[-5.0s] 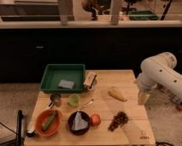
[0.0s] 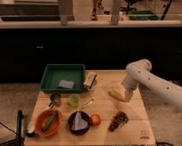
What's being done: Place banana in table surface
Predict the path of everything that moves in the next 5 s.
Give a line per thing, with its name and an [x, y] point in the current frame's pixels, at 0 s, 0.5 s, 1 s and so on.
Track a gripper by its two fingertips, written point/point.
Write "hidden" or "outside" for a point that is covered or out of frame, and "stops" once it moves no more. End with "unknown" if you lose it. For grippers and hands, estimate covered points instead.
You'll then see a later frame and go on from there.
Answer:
robot's right gripper: [127, 102]/[122, 85] [125, 102]/[121, 86] [123, 103]/[120, 87] [122, 102]/[119, 87] [121, 102]/[118, 87] [120, 100]/[117, 88] [119, 99]/[117, 88] [119, 99]/[116, 88] [121, 102]/[118, 87] [121, 103]/[119, 88] [120, 102]/[119, 92]

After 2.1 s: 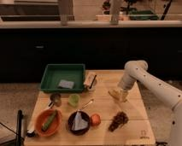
robot's right gripper: [121, 102]/[118, 87] [120, 100]/[118, 88] [119, 98]/[117, 89] [119, 100]/[117, 87] [121, 102]/[118, 87] [121, 103]/[119, 88] [120, 101]/[119, 93] [120, 97]/[119, 96] [120, 95]/[119, 94] [120, 92]/[119, 91] [119, 90]/[119, 89]

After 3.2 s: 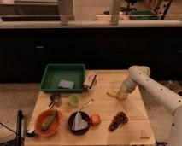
yellow banana: [116, 95] [116, 95] [115, 94] [114, 94] [113, 93] [112, 93] [112, 93] [111, 92] [110, 92] stops
robot's right gripper: [120, 99]/[119, 94] [120, 96]/[119, 95] [120, 94]/[119, 93] [120, 91]/[120, 90] [118, 89]/[117, 88] [114, 89]/[114, 88] [112, 89]/[112, 88] [112, 90]/[111, 89] [112, 91]/[111, 90] stops

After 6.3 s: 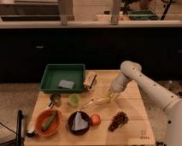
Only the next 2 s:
yellow banana: [104, 100] [104, 103] [103, 104] [103, 103] [104, 103]
robot's right gripper: [109, 99]/[108, 98] [108, 103]/[107, 102] [110, 108]/[104, 99] [113, 110]/[103, 95] [114, 108]/[105, 93]

